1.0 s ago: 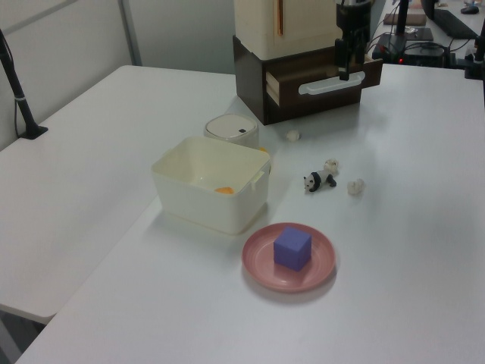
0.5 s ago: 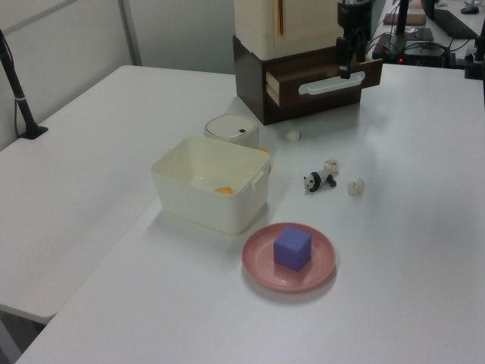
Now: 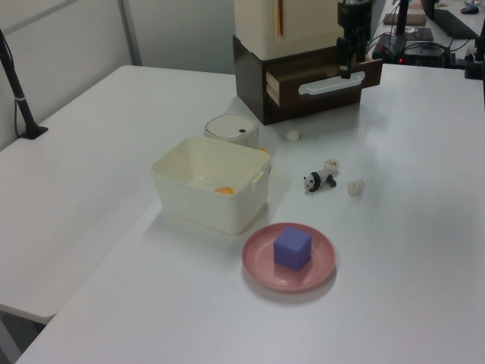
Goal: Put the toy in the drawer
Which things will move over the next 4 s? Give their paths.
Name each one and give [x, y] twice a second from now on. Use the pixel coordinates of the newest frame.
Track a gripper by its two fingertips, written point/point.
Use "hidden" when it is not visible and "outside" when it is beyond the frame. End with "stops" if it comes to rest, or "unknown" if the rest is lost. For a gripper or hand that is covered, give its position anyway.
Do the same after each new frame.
toy panda: [320, 180] [320, 180] [320, 180] [320, 180] [320, 181] [310, 136] [326, 62] [333, 56] [334, 68]
black robot gripper: [346, 78]/[361, 64] [347, 90]/[351, 75] [338, 128]/[333, 110] [330, 178]/[321, 160] [325, 190]/[319, 177] [314, 143]/[308, 133] [329, 70]/[327, 61] [336, 63]/[336, 54] [337, 58]/[339, 46]

